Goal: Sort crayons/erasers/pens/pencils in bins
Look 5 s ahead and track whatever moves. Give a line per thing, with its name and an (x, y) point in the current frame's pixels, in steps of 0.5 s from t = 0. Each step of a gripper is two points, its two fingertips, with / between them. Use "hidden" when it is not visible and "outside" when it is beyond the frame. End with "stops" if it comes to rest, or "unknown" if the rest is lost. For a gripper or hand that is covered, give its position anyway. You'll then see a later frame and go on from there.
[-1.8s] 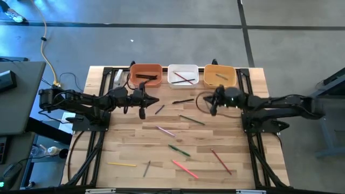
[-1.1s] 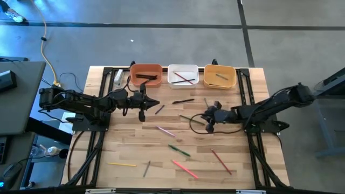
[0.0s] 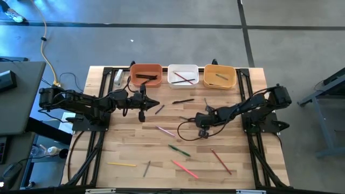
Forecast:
dark green pencil: (192, 121) (188, 121) (182, 102) (183, 73) (182, 75) (183, 76) (183, 77) (182, 79) stops
robot's right gripper: (201, 124)/(201, 123) (195, 124)/(195, 123) (187, 107)/(187, 107) (189, 79)/(189, 79) (189, 80)/(189, 80) (191, 78)/(192, 78) (190, 80)/(190, 80) (189, 81)/(191, 79) (183, 75)/(183, 75) (188, 88)/(188, 88) (192, 92)/(192, 92)

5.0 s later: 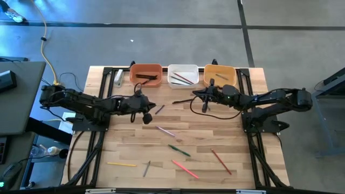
purple crayon: (160, 109) (160, 109) (160, 109) (160, 110) (161, 112) (167, 112) (173, 107) (173, 106) (174, 106) (176, 103) (183, 92)
robot's left gripper: (155, 105)/(156, 105) (157, 108)/(158, 112) (156, 110)/(157, 112) (156, 113)/(157, 114) (157, 114)/(157, 115) (165, 113)/(165, 114) (170, 108)/(170, 109) (171, 107)/(171, 107) (171, 107)/(171, 107) (171, 109)/(170, 112) (170, 104)/(170, 108)
robot's right gripper: (192, 92)/(192, 92) (192, 92)/(192, 92) (192, 93)/(192, 93) (191, 95)/(191, 95) (191, 97)/(192, 97) (187, 106)/(188, 102) (184, 105)/(184, 100) (175, 106)/(174, 100) (174, 102)/(174, 101) (174, 102)/(174, 102) (180, 94)/(180, 94)

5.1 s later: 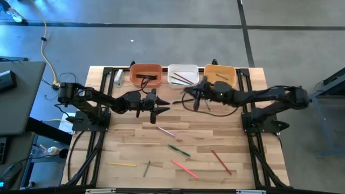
purple crayon: (184, 90) (209, 76) hidden hidden hidden hidden (220, 85) stops
robot's left gripper: (170, 104)/(170, 108) (170, 105)/(170, 108) (170, 105)/(170, 108) (170, 105)/(170, 108) (170, 105)/(170, 108) (170, 105)/(170, 108) (170, 111)/(170, 113) (159, 130)/(159, 131) (156, 128)/(156, 129) (165, 128)/(164, 133) (164, 132)/(163, 134)
robot's right gripper: (185, 89)/(185, 88) (215, 66)/(216, 66) (212, 72)/(212, 72) (211, 72)/(214, 71) (215, 70)/(220, 69) (214, 73)/(217, 72) (202, 92)/(202, 92) (198, 109)/(198, 109) stops

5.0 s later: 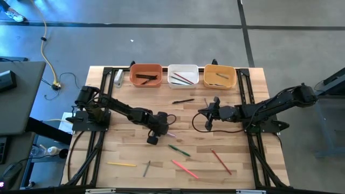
lilac pen: (165, 133) hidden (152, 71) (150, 71) (148, 73) stops
robot's left gripper: (164, 132)/(163, 134) (163, 120)/(163, 121) (152, 79)/(152, 79) (150, 72)/(150, 73) (149, 74)/(149, 74) (148, 74)/(148, 75) (147, 73)/(148, 75) (149, 69)/(150, 71) (153, 72)/(154, 72) (159, 96)/(159, 96) (159, 114)/(159, 114)

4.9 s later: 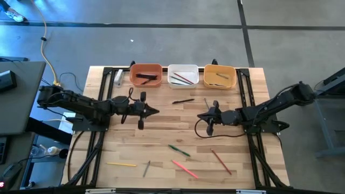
robot's left gripper: (160, 112)/(160, 112) (157, 126)/(157, 126) (144, 147)/(144, 147) (134, 165)/(134, 167) (135, 163)/(134, 168) (136, 165)/(135, 167) (138, 164)/(138, 164) (146, 156)/(146, 156) (154, 147)/(154, 147) (157, 146)/(157, 146) (157, 145)/(157, 145)
robot's right gripper: (197, 116)/(197, 116) (193, 121)/(193, 121) (192, 128)/(192, 128) (192, 132)/(192, 132) (192, 132)/(192, 132) (192, 132)/(192, 132) (192, 132)/(192, 132) (192, 130)/(192, 130) (180, 135)/(180, 134) (162, 149)/(161, 144) (154, 152)/(153, 147)

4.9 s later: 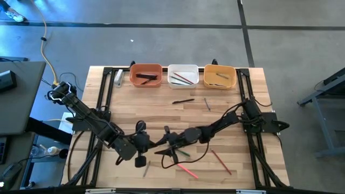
robot's left gripper: (157, 145)/(157, 145) (154, 145)/(154, 145) (145, 154)/(145, 154) (143, 161)/(143, 161) (143, 165)/(143, 165) (139, 168)/(138, 174) (138, 169)/(136, 175) (141, 166)/(141, 172) (141, 168)/(140, 171) (140, 168)/(140, 168) (141, 167)/(141, 167)
robot's right gripper: (155, 153)/(153, 147) (158, 150)/(158, 149) (164, 164)/(163, 161) (169, 173)/(167, 169) (168, 171)/(167, 170) (165, 169)/(165, 169) (163, 167)/(163, 167) stops

